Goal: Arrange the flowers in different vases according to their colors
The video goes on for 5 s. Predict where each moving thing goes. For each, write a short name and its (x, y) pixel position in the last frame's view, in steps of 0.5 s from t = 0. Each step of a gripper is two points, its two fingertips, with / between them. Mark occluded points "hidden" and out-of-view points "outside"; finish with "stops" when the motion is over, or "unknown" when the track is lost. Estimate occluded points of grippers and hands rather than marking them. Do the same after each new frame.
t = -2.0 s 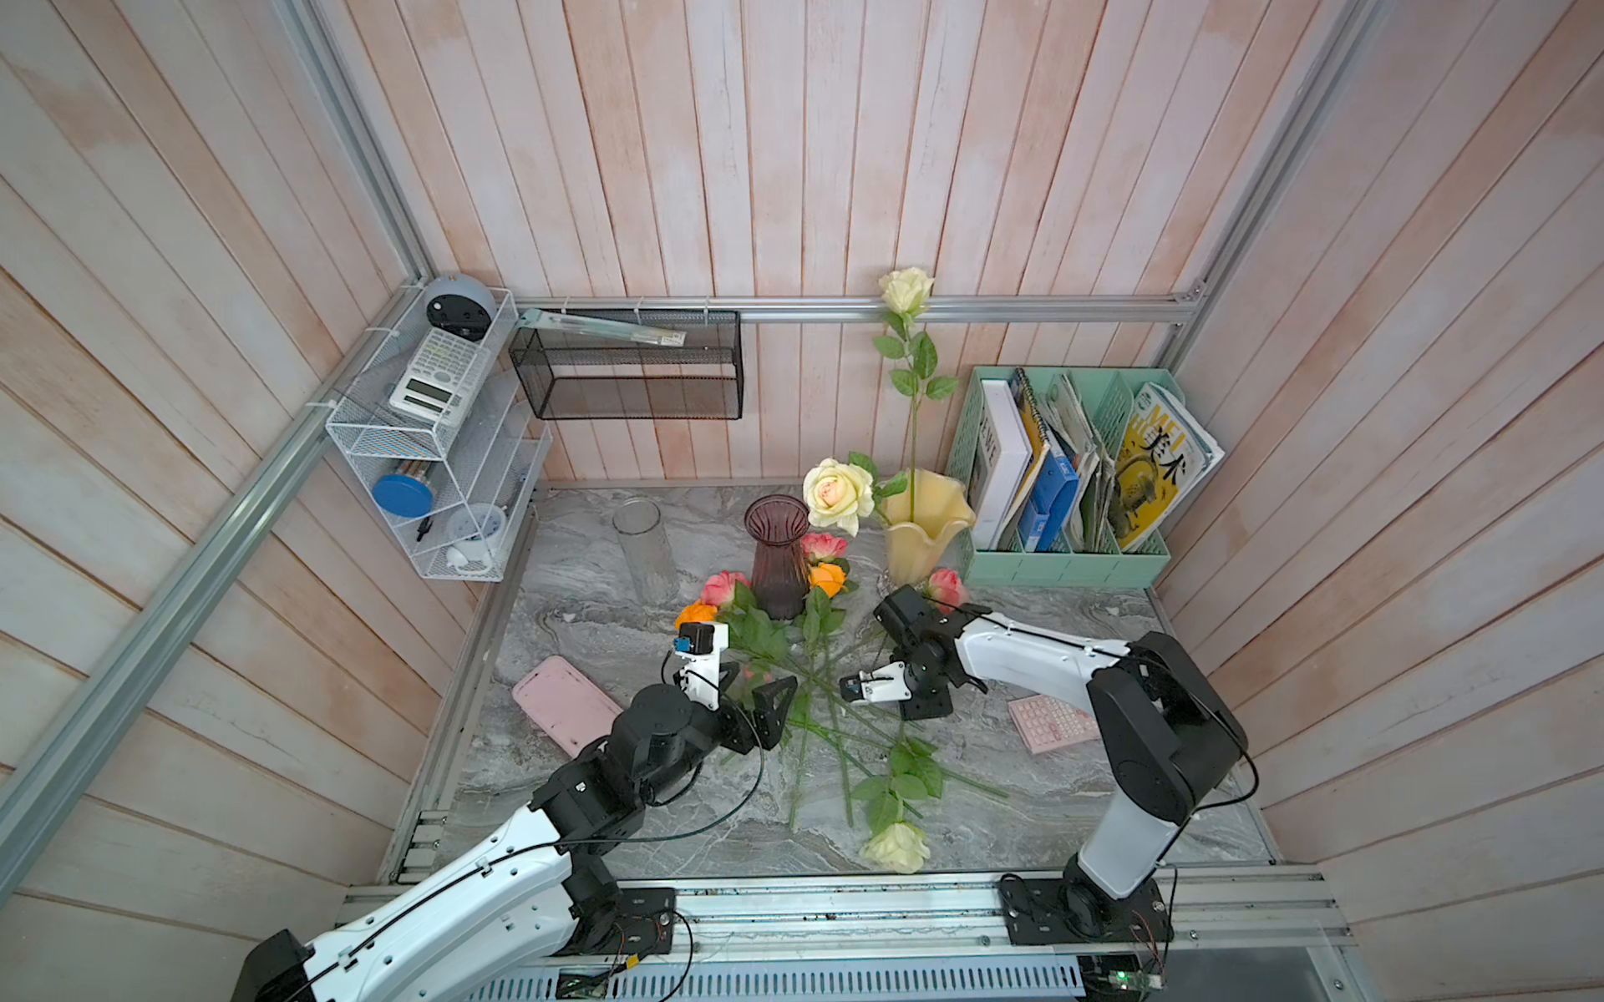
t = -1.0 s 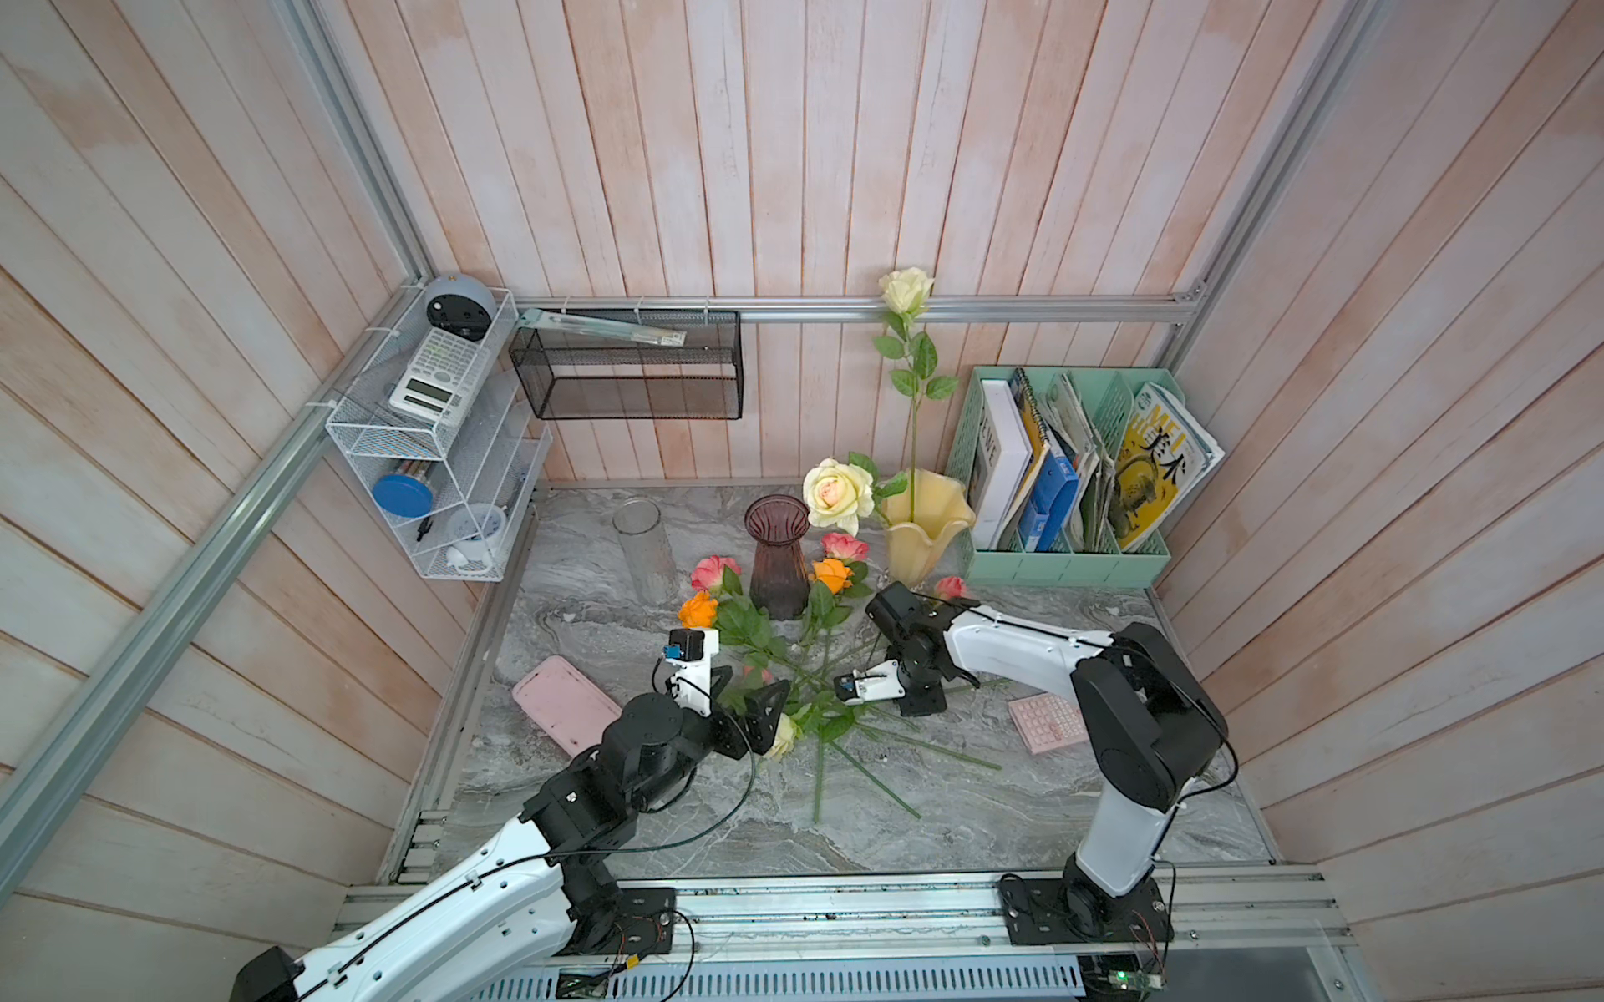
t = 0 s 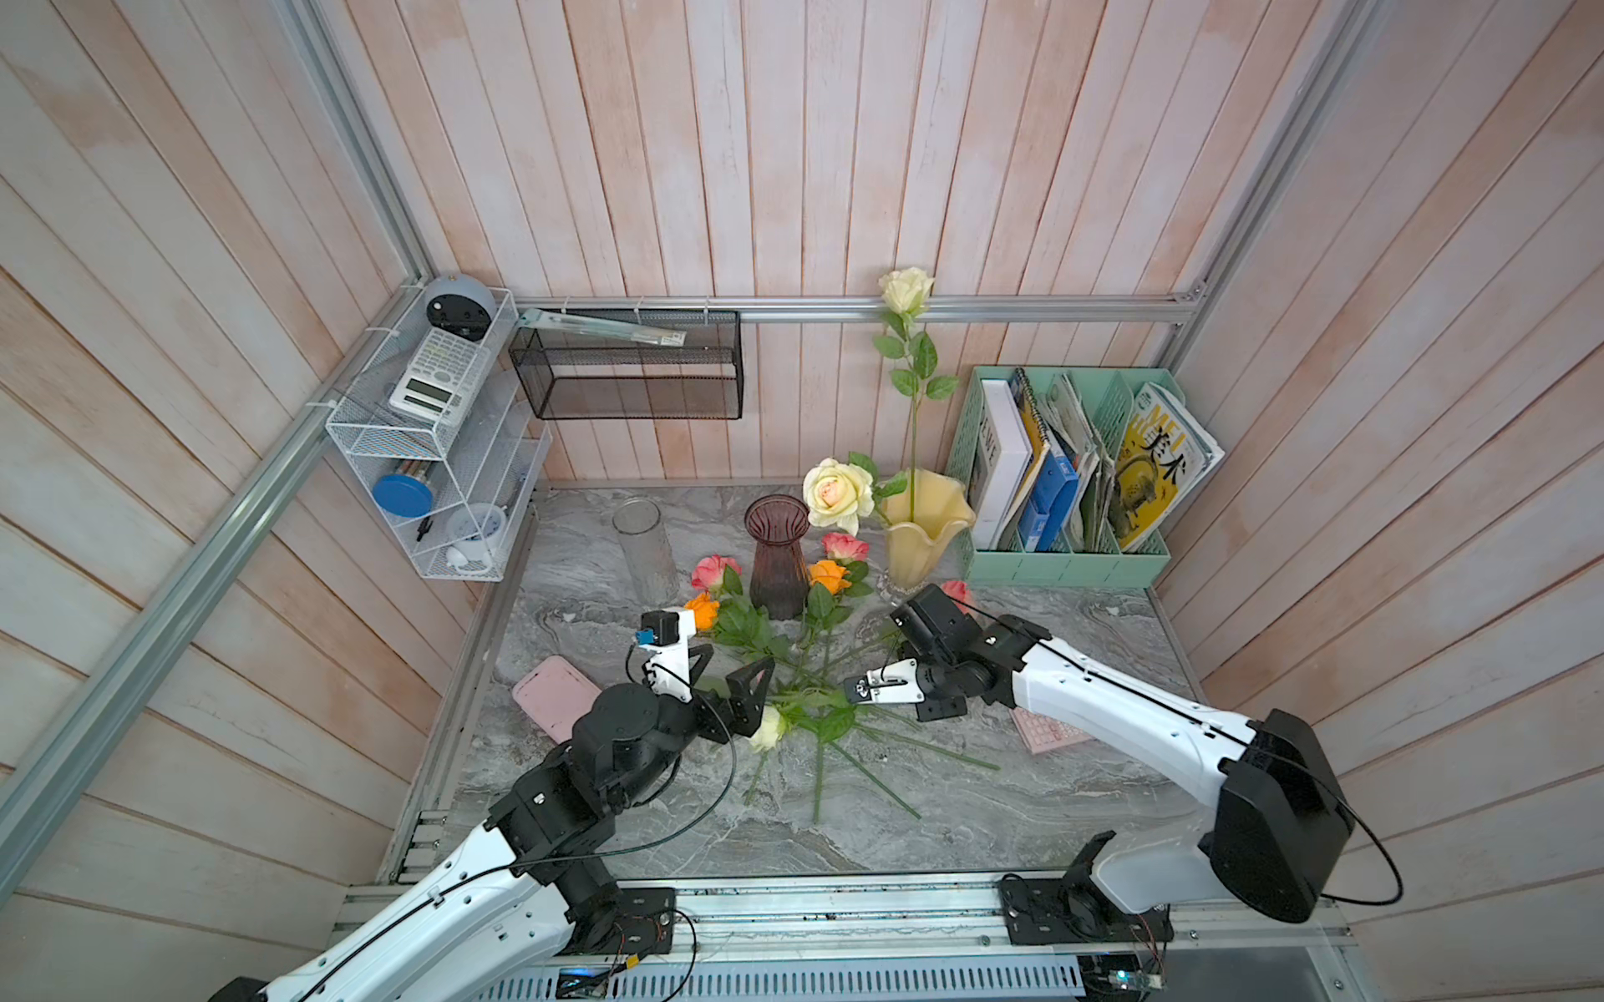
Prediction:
cream-white rose: (822, 714) (797, 719) (905, 534) (1055, 308) (1038, 304) (1006, 387) (1024, 453) (1056, 470) (1082, 472) stops
robot's left gripper: (712, 648)/(772, 661) (587, 641)/(659, 630) (611, 652)/(683, 641) (639, 650)/(709, 643) (657, 652)/(726, 646) (674, 650)/(741, 646) (717, 635)/(781, 638) (752, 625)/(812, 634) (790, 651)/(844, 665) (788, 655)/(825, 667) (795, 648)/(820, 657)
robot's right gripper: (908, 689)/(907, 684) (890, 682)/(890, 676) (894, 528)/(897, 521) (965, 347)/(970, 342) (968, 380)/(973, 378) (949, 462)/(953, 460) (952, 494)/(991, 480) (988, 572)/(1030, 555) (986, 631)/(1025, 619) (978, 643)/(1012, 633) (973, 649)/(1007, 639)

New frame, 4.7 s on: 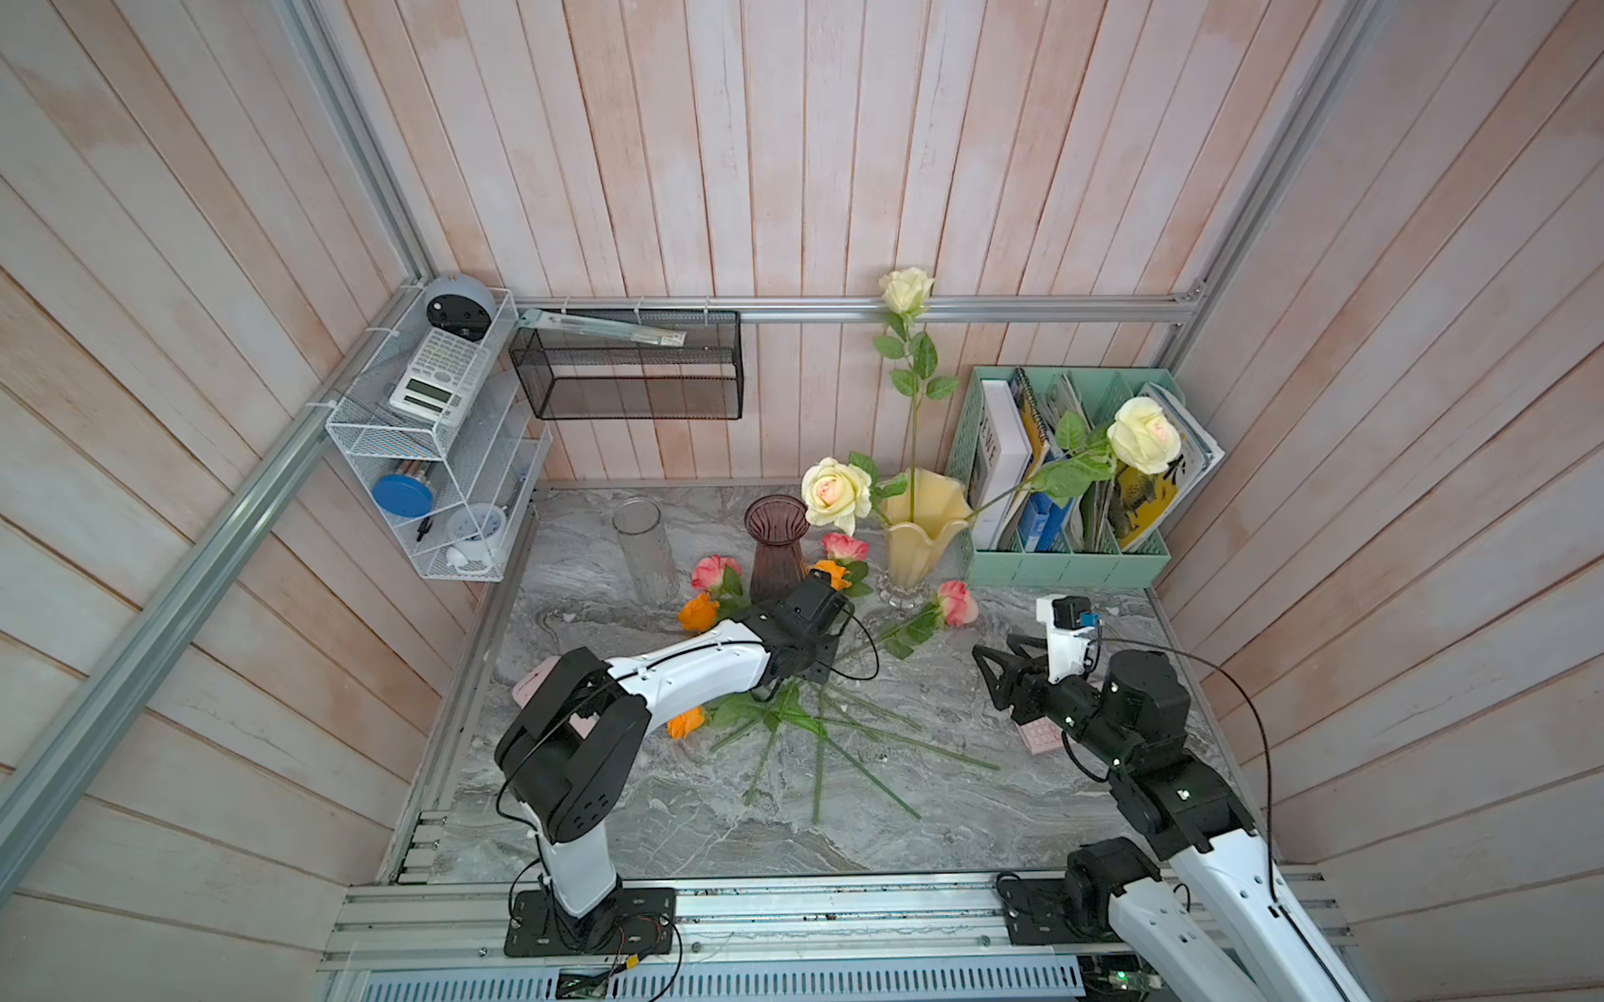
robot's left gripper: (794, 647)/(826, 657) (793, 654)/(815, 662) (794, 655)/(810, 661) (798, 656)/(809, 660) (801, 638)/(812, 642) (798, 639)/(809, 642) (791, 671)/(809, 677) (785, 694)/(802, 701) (787, 688)/(802, 694) (793, 685)/(799, 687) (799, 672)/(803, 673)

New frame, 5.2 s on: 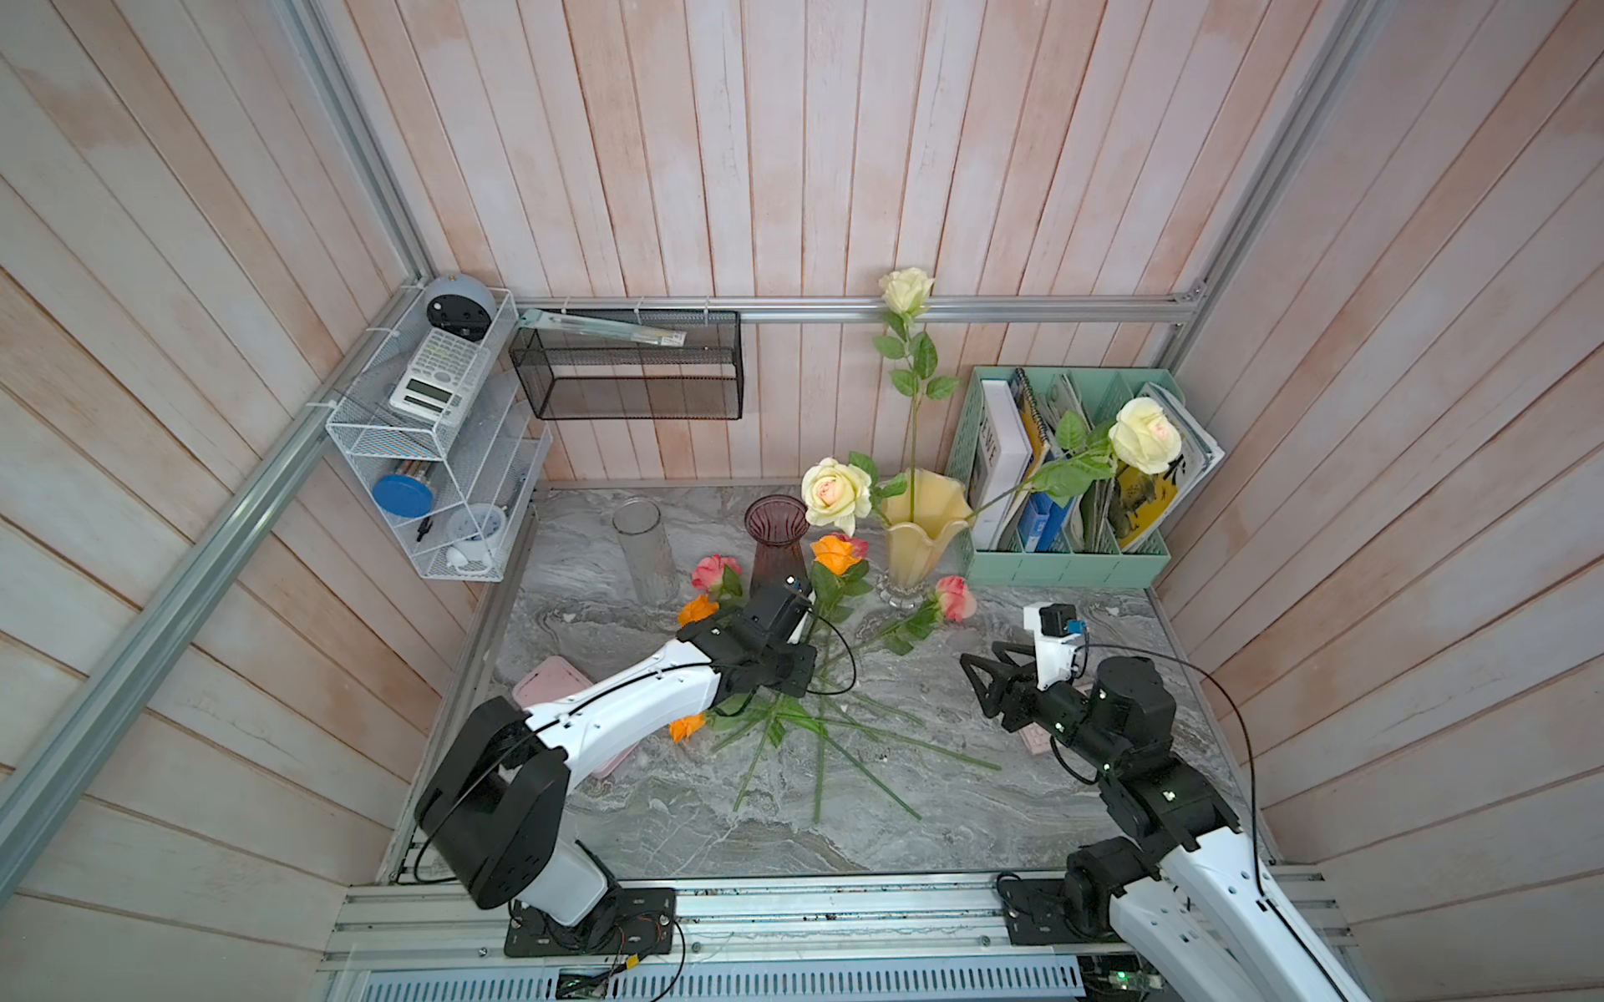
orange rose: (810, 619) (783, 501) (756, 383) (738, 300) (756, 358) (774, 404) (790, 430) (798, 441) stops
robot's left gripper: (798, 664)/(801, 665) (730, 662)/(734, 663) (715, 491)/(721, 492) (754, 368)/(759, 369) (778, 401)/(782, 401) (758, 464)/(786, 468) (706, 496)/(759, 502) (699, 632)/(743, 632) (680, 666)/(724, 657) stops
robot's right gripper: (962, 657)/(993, 646) (960, 657)/(991, 646) (958, 657)/(990, 646) (958, 660)/(988, 649) (954, 662)/(985, 653) (957, 661)/(988, 651) (956, 661)/(987, 651) (906, 674)/(933, 655) (835, 675)/(852, 647) (807, 692)/(818, 664) (796, 679)/(805, 656)

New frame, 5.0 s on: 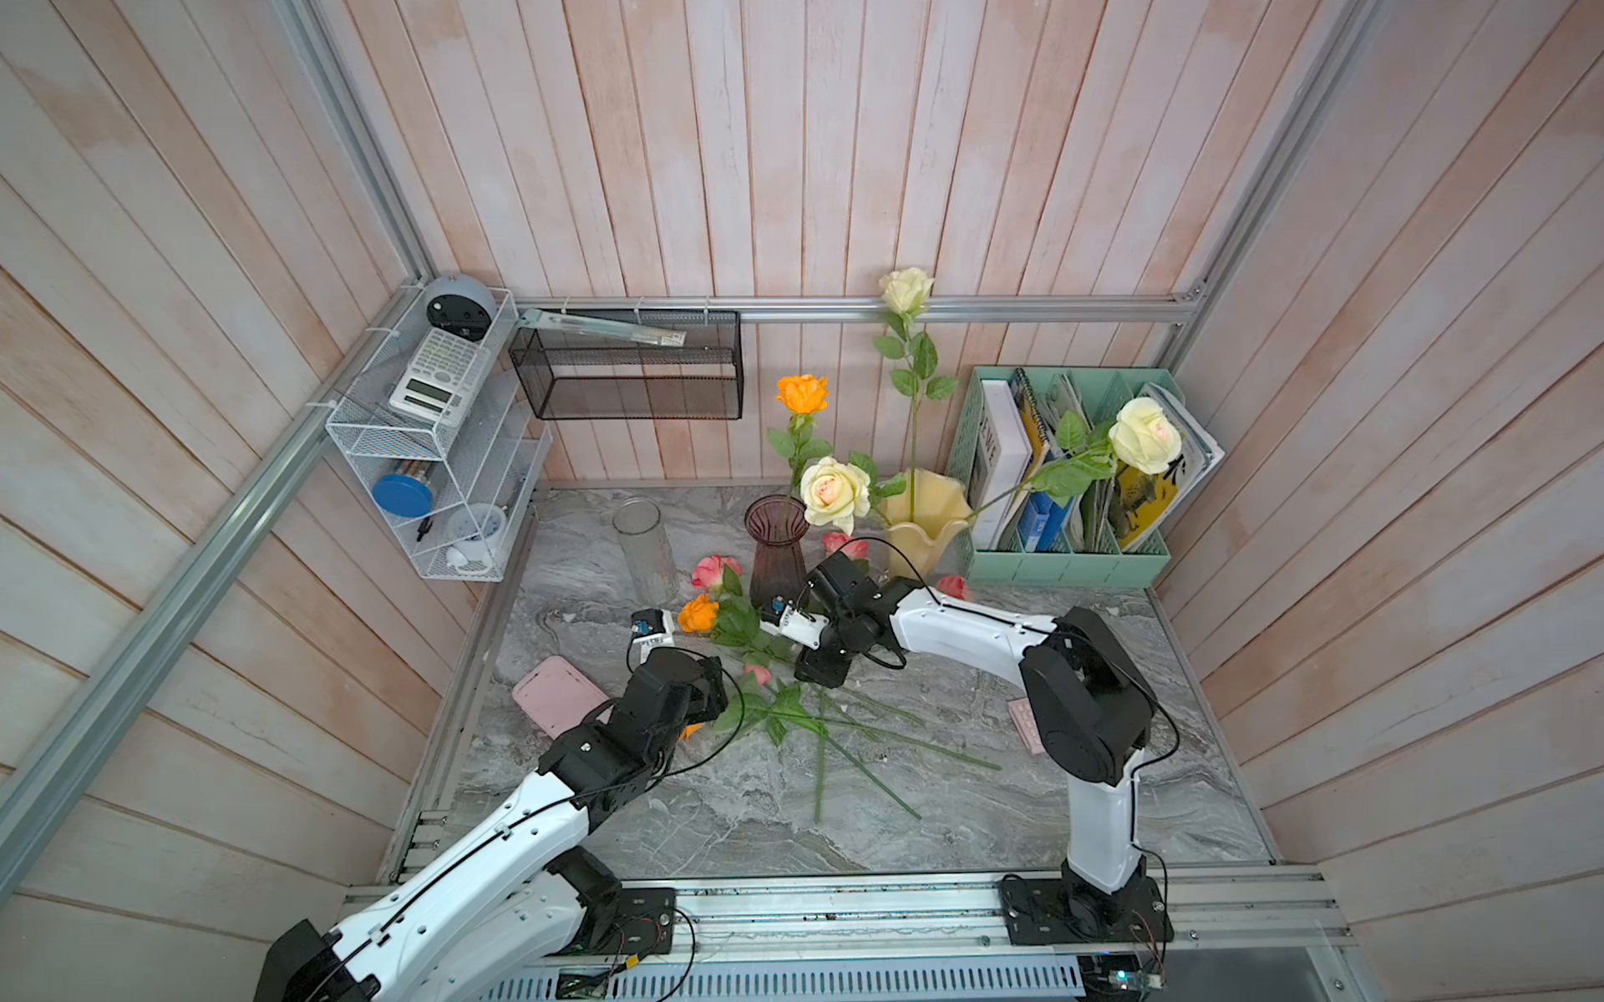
orange rose: (774, 654) (774, 654) (771, 655) (769, 656) (769, 656) (769, 656) (772, 653) (768, 638) (754, 617) (712, 561) (642, 428)
robot's left gripper: (675, 672)/(718, 662) (668, 673)/(711, 662) (662, 673)/(705, 662) (662, 673)/(705, 663) (663, 675)/(706, 665) (662, 676)/(705, 666) (661, 677)/(704, 668) (660, 677)/(704, 668) (650, 679)/(695, 669) (618, 684)/(664, 670) (622, 688)/(667, 675)
robot's right gripper: (796, 679)/(805, 656) (800, 683)/(806, 669) (798, 675)/(800, 672) (800, 664)/(801, 661) (799, 672)/(806, 657) (794, 672)/(800, 659) (793, 674)/(797, 664) (794, 672)/(796, 669) (791, 637)/(793, 634) (758, 620)/(760, 616) (682, 487)/(684, 482)

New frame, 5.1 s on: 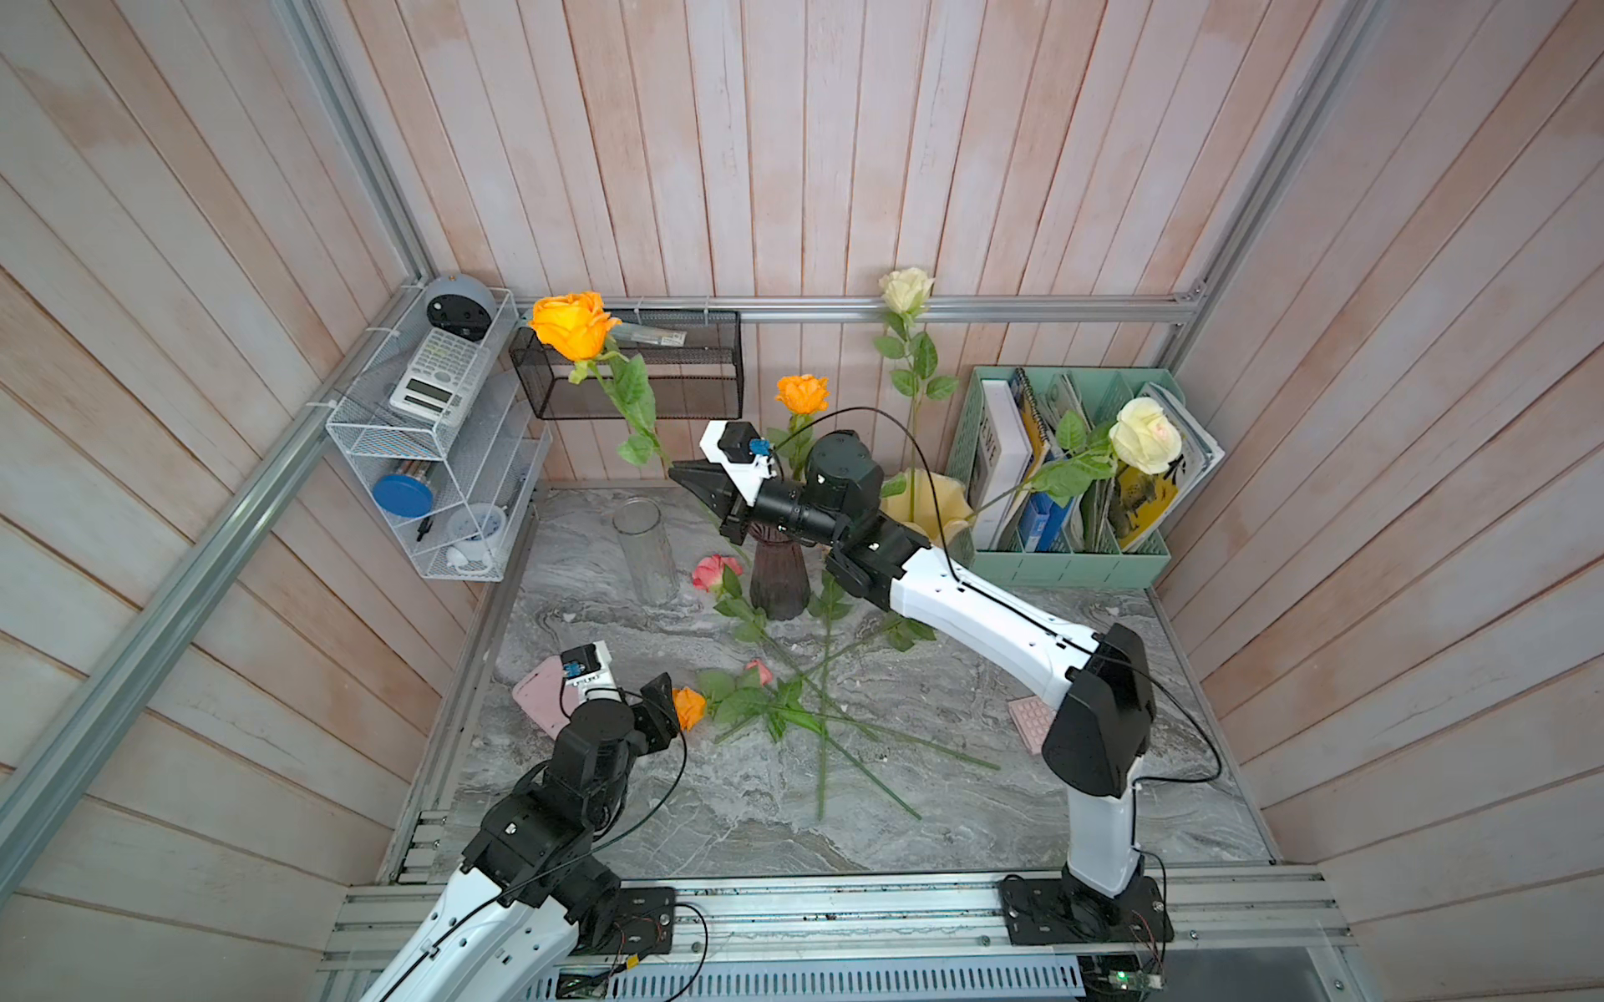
orange rose: (624, 391) (624, 348) (642, 403) (680, 449) (719, 491) stops
robot's left gripper: (622, 692)/(667, 678) (629, 696)/(674, 684) (630, 694)/(675, 682) (631, 694)/(676, 682) (633, 694)/(678, 683) (662, 682)/(704, 675) (680, 683)/(722, 676) stops
robot's right gripper: (666, 474)/(668, 469) (662, 423)/(665, 418) (683, 466)/(685, 462) (712, 489)/(722, 476) (728, 508)/(744, 489) (761, 632)/(777, 602) (838, 704)/(854, 675) (851, 750)/(862, 724) (845, 735)/(851, 721) stops

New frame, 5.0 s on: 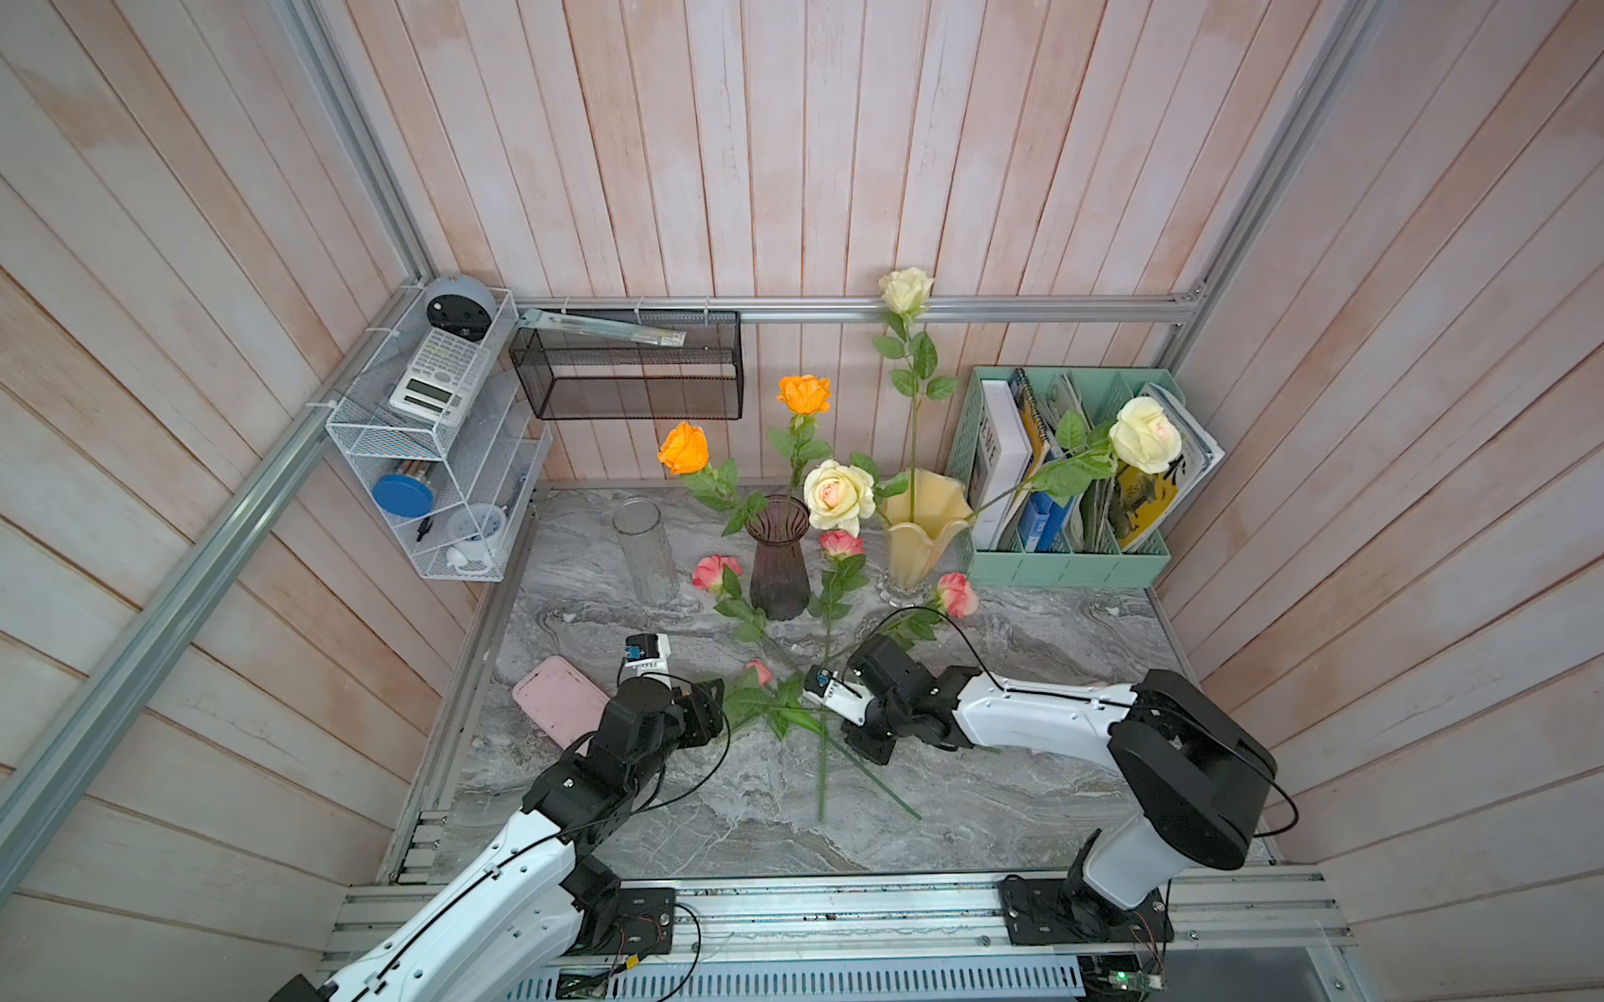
orange rose: (757, 704) (757, 704) (757, 704) (757, 704) (757, 704) (772, 675) (729, 620) (639, 535) (585, 396) (629, 330) (642, 376)
robot's right gripper: (844, 730)/(845, 728) (843, 717)/(851, 696) (843, 716)/(851, 690) (836, 725)/(843, 699) (835, 720)/(838, 709) (836, 717)/(837, 714) (837, 681)/(838, 678) (746, 609)/(747, 605) (677, 469)/(678, 464) (715, 397)/(717, 393) (717, 455)/(719, 452)

